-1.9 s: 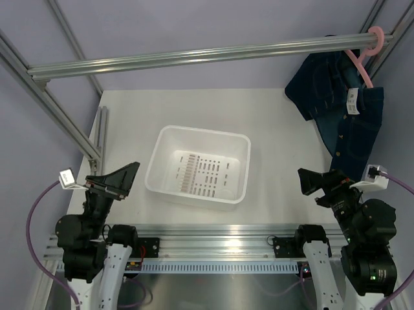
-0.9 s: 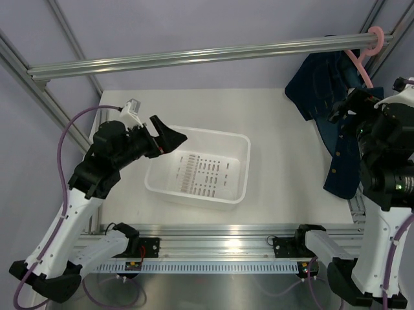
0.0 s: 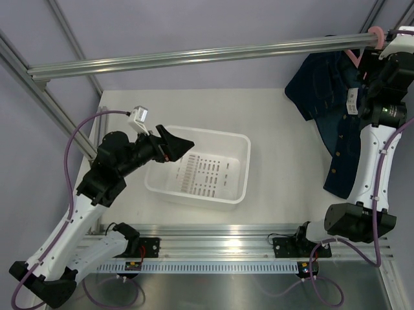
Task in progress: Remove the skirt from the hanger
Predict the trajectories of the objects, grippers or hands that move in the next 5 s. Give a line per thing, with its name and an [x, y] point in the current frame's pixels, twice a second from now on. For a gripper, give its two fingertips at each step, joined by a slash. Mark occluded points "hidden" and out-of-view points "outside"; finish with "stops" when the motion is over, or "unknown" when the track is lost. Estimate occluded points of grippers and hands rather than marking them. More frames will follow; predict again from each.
dark blue denim skirt: [338, 110] [334, 105] [332, 104] [334, 107] [333, 104] [326, 102] [316, 97] [306, 107] [304, 114] [300, 118] [315, 129]
pink plastic hanger: [354, 68] [354, 66] [353, 65] [354, 66] [353, 65] [349, 64] [345, 61] [327, 69] [317, 74] [311, 75] [319, 79]
robot's left gripper: [178, 143]/[193, 143] [182, 144]/[195, 146] [183, 143]/[196, 146] [184, 143]/[197, 147] [185, 143]/[198, 147] [186, 146]/[198, 150] [187, 146]/[199, 150] [190, 144]/[202, 148] [193, 144]/[205, 148] [194, 144]/[207, 148] [198, 142]/[210, 146]
robot's right gripper: [368, 65]/[396, 68] [372, 81]/[394, 80] [364, 85]/[383, 83] [360, 86]/[374, 85] [360, 85]/[362, 85] [351, 81]/[352, 81] [341, 76]/[342, 76] [328, 85]/[330, 85] [328, 84]/[330, 84] [320, 85]/[322, 85] [343, 60]/[345, 59]

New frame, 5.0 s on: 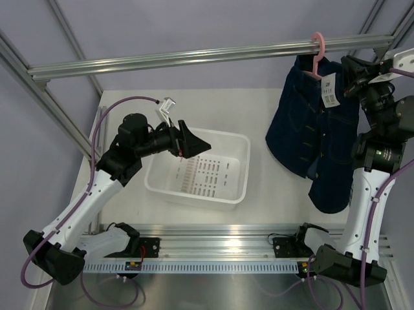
dark blue denim skirt: [317, 130] [307, 129] [300, 121] [299, 116] [295, 117] [294, 115] [291, 109] [289, 105] [291, 129] [282, 166] [282, 185]
pink plastic hanger: [320, 79] [313, 78] [306, 77] [307, 76] [306, 76] [306, 74] [305, 71] [309, 72] [303, 98] [290, 135] [284, 155]
robot's left gripper: [198, 142]/[210, 146] [199, 141]/[211, 145] [200, 141]/[212, 145] [203, 145]/[214, 148] [203, 146]/[214, 150] [202, 147]/[213, 151] [203, 147]/[214, 151] [202, 147]/[213, 152] [205, 136]/[216, 146] [239, 143]/[256, 160] [262, 139]/[283, 159]
robot's right gripper: [345, 57]/[347, 56] [330, 76]/[332, 75] [321, 82]/[329, 82] [306, 73]/[332, 72] [309, 85]/[328, 84] [310, 94]/[312, 93] [307, 91]/[309, 91] [309, 91]/[311, 91] [301, 115]/[303, 115] [290, 156]/[292, 156] [280, 173]/[282, 173]

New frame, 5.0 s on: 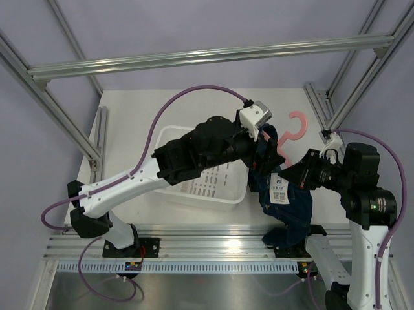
dark blue denim skirt: [282, 186] [280, 187] [278, 187] [273, 180] [260, 162] [255, 155] [250, 148] [244, 132] [224, 114] [257, 132] [211, 129]
pink plastic hanger: [283, 156] [278, 158] [274, 158] [263, 147] [244, 123] [234, 116] [225, 106] [208, 75] [191, 43] [168, 39] [100, 130]
white plastic basket: [199, 167] [198, 167] [193, 169] [190, 170] [188, 170] [188, 170] [188, 170] [188, 170] [188, 170] [191, 170] [194, 170]
robot's left gripper: [264, 138]/[284, 158] [274, 140]/[294, 159] [277, 142]/[287, 151] [270, 130]/[273, 132] [252, 105]/[255, 106] [245, 99]/[247, 100] [237, 91]/[239, 92] [213, 61]/[216, 61] [160, 5]/[160, 3] outside [85, 41]/[80, 43]
robot's right gripper: [280, 173]/[282, 173] [277, 175]/[278, 175] [274, 178]/[276, 178] [271, 174]/[283, 170] [276, 178]/[292, 173] [278, 178]/[293, 175] [286, 174]/[286, 174] [306, 161]/[306, 161] [301, 132]/[301, 132] [261, 80]/[261, 80] [217, 71]/[217, 71]

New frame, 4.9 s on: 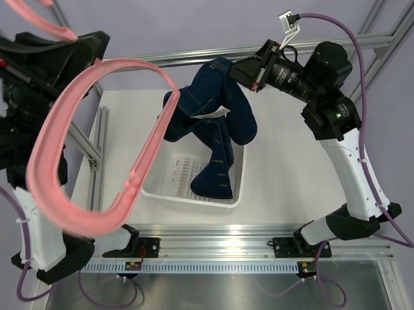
dark blue denim skirt: [212, 125] [205, 160] [196, 174] stops
pink plastic hanger: [97, 129] [127, 132] [162, 141] [175, 160] [182, 168] [175, 174] [173, 174] [189, 162] [241, 110] [246, 100] [252, 93]
robot's left gripper: [98, 31]/[94, 32] [120, 55]/[117, 56] [153, 88]/[152, 89] [169, 119]/[170, 119] [179, 138]/[181, 139] [173, 148]/[175, 149] [172, 148]/[174, 149] [153, 138]/[174, 144] [136, 140]/[155, 141] [147, 141]/[166, 142] [150, 144]/[169, 145]
robot's right gripper: [221, 69]/[221, 69] [199, 120]/[199, 120] [187, 153]/[206, 150] [252, 115]/[277, 114] [238, 148]/[257, 140] [220, 184]/[235, 170] [215, 201]/[221, 195] [224, 192]/[224, 192] [275, 159]/[275, 159] [272, 138]/[272, 138] [271, 136]/[271, 136]

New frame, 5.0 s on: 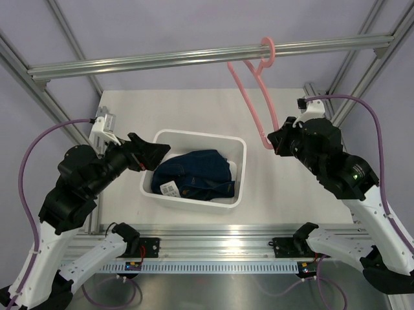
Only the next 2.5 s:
pink plastic hanger: [253, 92] [256, 94] [256, 90] [260, 88] [259, 89] [263, 87]
robot's left gripper: [150, 144]/[169, 145] [153, 145]/[171, 147] [154, 145]/[172, 147] [154, 147]/[173, 149] [168, 157]/[183, 158] [188, 180]/[185, 183]
robot's right gripper: [272, 135]/[272, 135] [273, 138]/[273, 138] [267, 143]/[277, 143] [262, 137]/[288, 137] [273, 152]/[297, 152] [267, 186]/[282, 182]

